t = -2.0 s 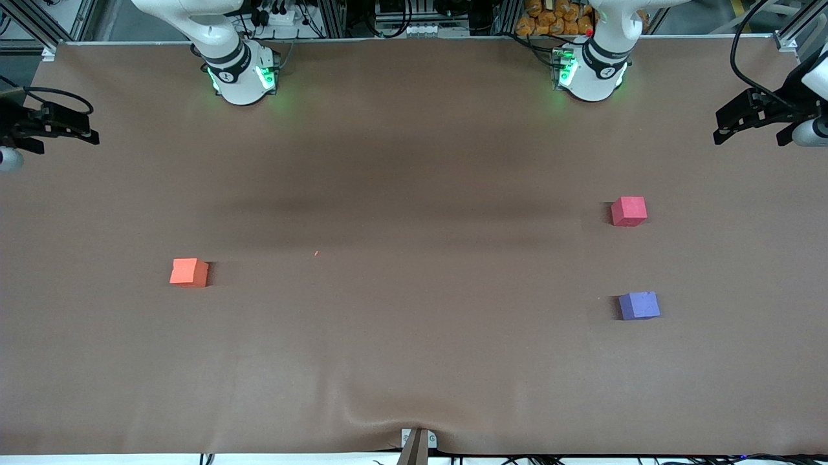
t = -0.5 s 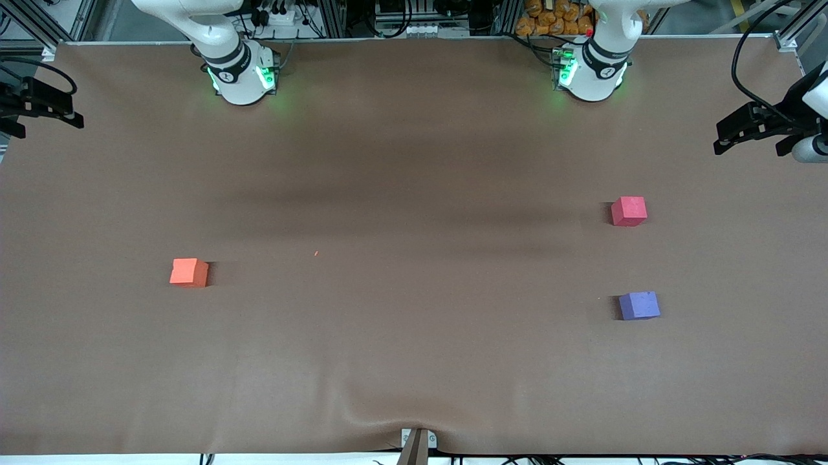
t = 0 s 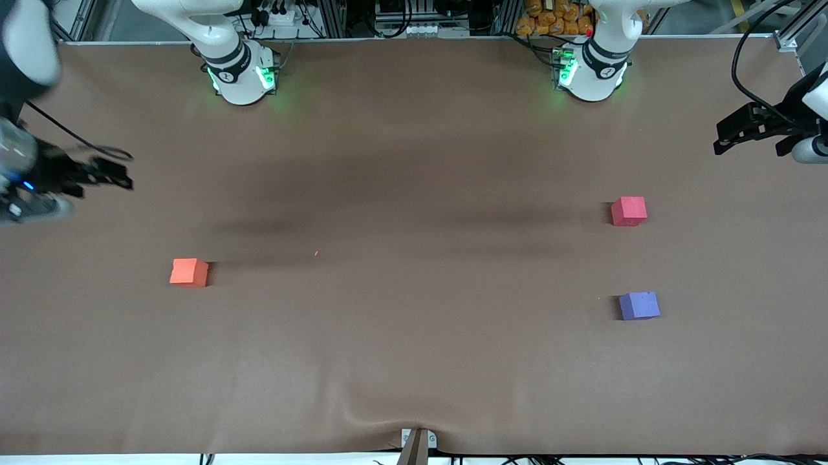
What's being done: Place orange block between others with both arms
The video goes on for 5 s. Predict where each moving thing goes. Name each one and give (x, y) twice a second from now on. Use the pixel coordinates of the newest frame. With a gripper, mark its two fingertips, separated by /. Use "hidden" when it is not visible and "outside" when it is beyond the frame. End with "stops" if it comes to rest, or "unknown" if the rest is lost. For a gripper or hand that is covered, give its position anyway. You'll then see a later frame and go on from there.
orange block: (189, 273) (189, 273) (189, 273) (190, 277) (191, 282) (197, 286) (280, 282) (380, 249) (425, 239) (445, 235) (450, 234)
robot's left gripper: (717, 150)/(774, 151) (718, 151)/(775, 151) (720, 151)/(776, 151) (720, 151)/(776, 151) (720, 151)/(776, 151) (721, 151)/(778, 151) (725, 151)/(781, 151) (729, 151)/(786, 151) (729, 151)/(786, 151) (721, 159)/(776, 160) (706, 174)/(759, 176)
robot's right gripper: (85, 194)/(130, 186) (137, 241)/(175, 235) (155, 262)/(190, 257) (163, 267)/(196, 262) (174, 270)/(197, 267) (181, 285)/(200, 282) (270, 281)/(289, 277) (371, 239)/(389, 238) (423, 230)/(442, 230) (435, 226)/(453, 225) (429, 227)/(462, 226)

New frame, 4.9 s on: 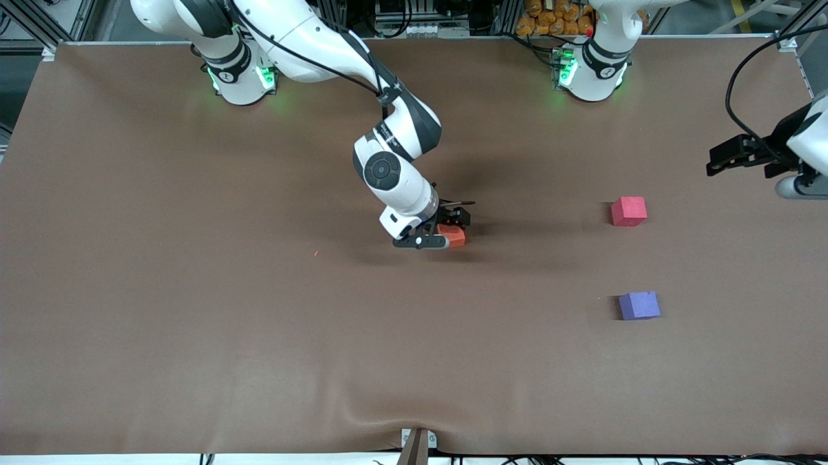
orange block: (450, 234) (450, 232) (450, 232) hidden hidden hidden hidden (586, 256) (622, 257) (639, 258) (637, 258)
robot's left gripper: (710, 172)/(763, 173) (656, 200)/(705, 203) (529, 221)/(571, 214) (455, 228)/(491, 217) (439, 238)/(473, 227) (433, 234)/(465, 225) (441, 235)/(460, 230) (528, 253)/(549, 247) (625, 257)/(646, 255) (630, 258)/(650, 257) (633, 258)/(652, 256)
robot's right gripper: (430, 227)/(462, 227) (381, 203)/(419, 202) (212, 164)/(255, 162) (108, 131)/(155, 131) (47, 132)/(100, 129) (22, 148)/(76, 142) (36, 136)/(90, 132) (33, 132)/(89, 128) (34, 118)/(88, 114) stops

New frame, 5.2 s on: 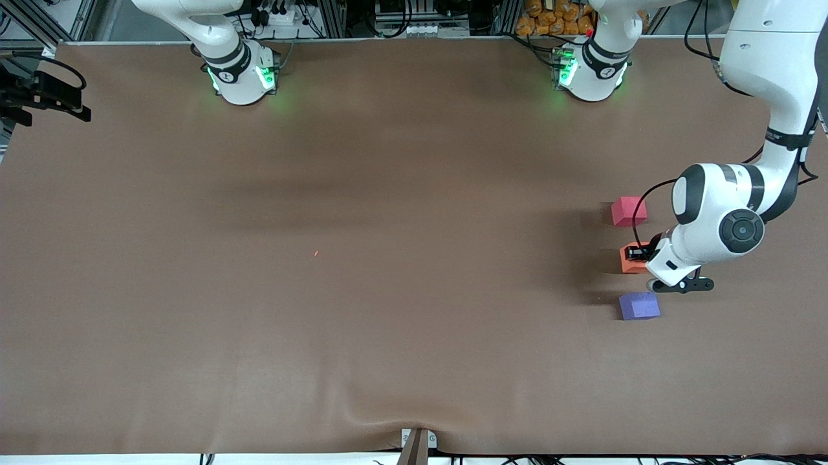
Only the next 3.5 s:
robot's left gripper: (630, 257)/(649, 256) (626, 259)/(644, 258) (621, 259)/(647, 258) (646, 272)/(684, 269) (705, 272)/(753, 267) (710, 221)/(764, 216) (712, 204)/(767, 200) (688, 184)/(742, 183)

